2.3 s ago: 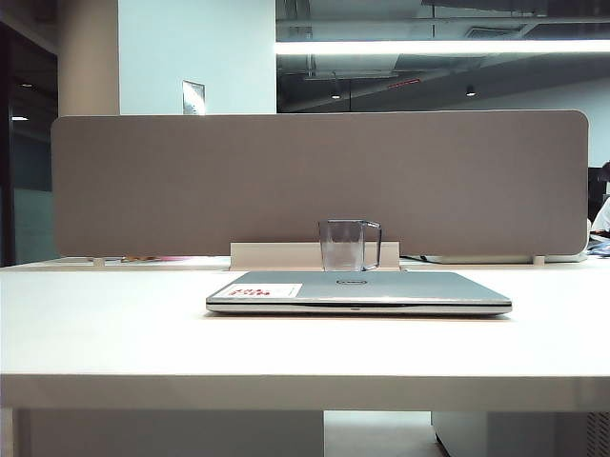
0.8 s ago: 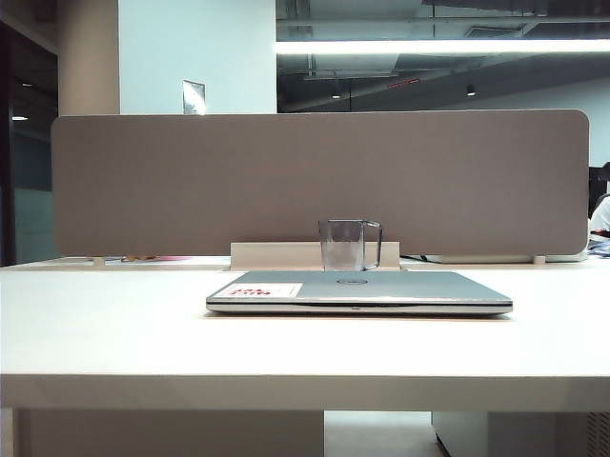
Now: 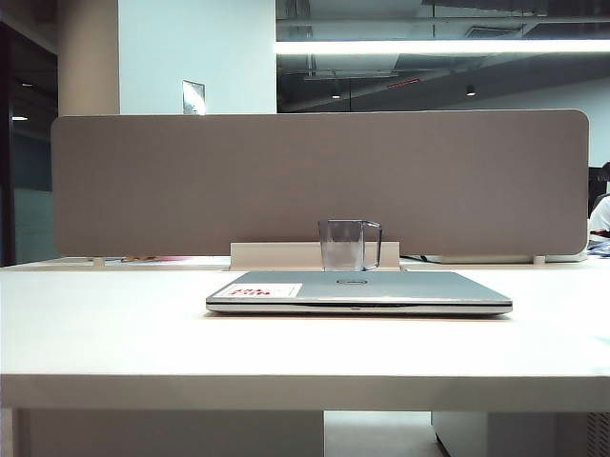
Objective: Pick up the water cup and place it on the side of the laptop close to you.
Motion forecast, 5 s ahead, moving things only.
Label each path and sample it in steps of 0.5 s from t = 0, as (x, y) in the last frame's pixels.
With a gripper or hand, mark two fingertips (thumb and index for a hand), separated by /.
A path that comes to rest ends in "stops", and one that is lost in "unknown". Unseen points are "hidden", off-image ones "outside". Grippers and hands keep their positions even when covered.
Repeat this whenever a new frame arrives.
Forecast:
robot's right gripper: outside (507, 121)/(507, 121) (449, 172)/(449, 172) (419, 193)/(419, 193) (377, 208)/(386, 209) (373, 235)/(382, 236) (371, 243)/(380, 243) (370, 245)/(379, 245) (378, 247)/(386, 247) (374, 237)/(382, 238) (374, 235)/(382, 235)

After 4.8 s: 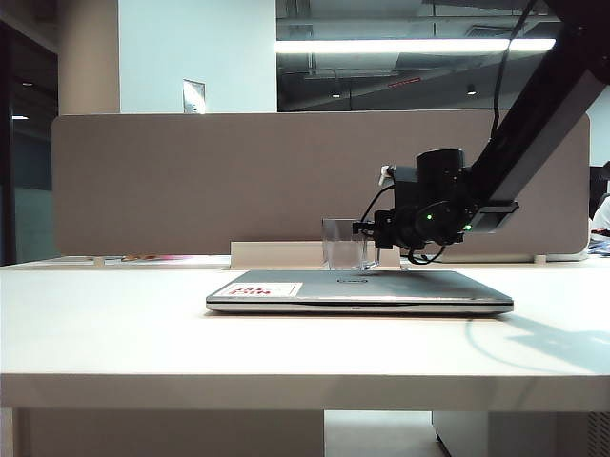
clear cup with handle: (348, 245) (348, 245) (348, 245) (348, 245) (348, 245) (347, 245) (337, 245) (322, 246) stops
human hand: outside outside outside outside outside outside outside (573, 9)/(551, 2) (584, 14)/(554, 4) (588, 13)/(560, 3) (585, 26)/(559, 13)
robot's right gripper: (374, 235)/(382, 236) (376, 233)/(379, 233) (372, 248)/(387, 248) (378, 245)/(394, 245) (372, 239)/(388, 239) (367, 233)/(382, 233) (362, 232)/(369, 232) (340, 237)/(346, 237) (340, 247)/(347, 247) (344, 257)/(360, 257) (348, 238)/(364, 238)

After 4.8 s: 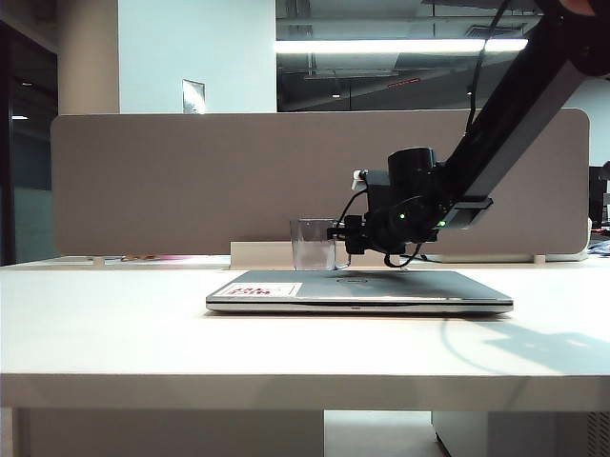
clear cup with handle: (317, 246) (317, 246) (317, 246) (319, 246) (321, 243) (328, 190) (351, 139) (411, 84) (437, 67) (465, 63) (427, 129)
human hand: (591, 12)/(564, 3) (569, 58)/(546, 37) (523, 82)/(508, 63) (521, 90)/(507, 72) outside outside outside outside outside outside outside
robot's right gripper: (347, 243)/(363, 243) (347, 244)/(363, 244) (344, 243)/(360, 243) (348, 244)/(355, 244) (350, 242)/(352, 242) (360, 191)/(361, 191) (378, 139)/(379, 140) (447, 87)/(448, 87) (475, 75)/(477, 75) (509, 66)/(511, 67) (454, 126)/(456, 127)

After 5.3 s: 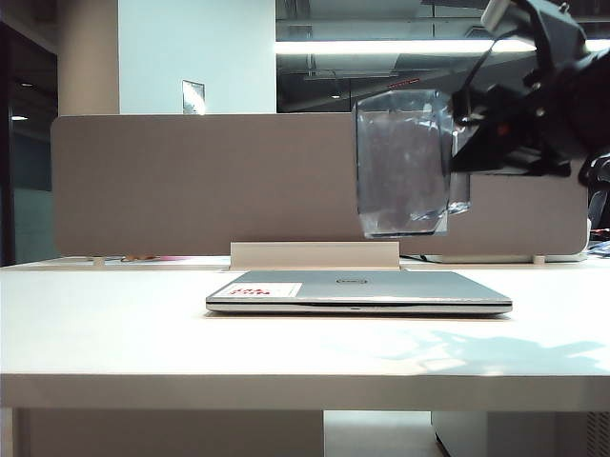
clear cup with handle: (408, 163) (392, 224) (408, 241) (404, 250) (393, 263) (389, 276) (383, 281) (376, 282) (386, 281) stops
robot's right gripper: (457, 162)/(459, 162) (441, 212)/(443, 212) (486, 237)/(489, 237) (468, 246)/(470, 246) (450, 248)/(452, 248) (445, 261)/(448, 262) (435, 261)/(444, 262) (436, 263)/(453, 265) (448, 260)/(467, 262) (435, 268)/(465, 270) (467, 233)/(497, 236)

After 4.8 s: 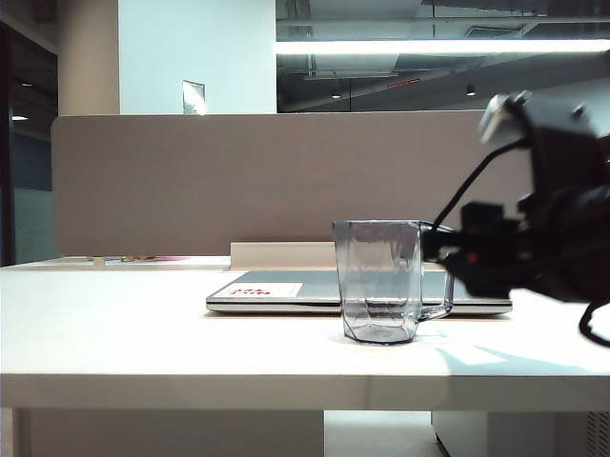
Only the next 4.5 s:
robot's right gripper: (455, 256)/(488, 258) (518, 157)/(518, 157) (572, 128)/(572, 128) outside outside outside outside outside stops

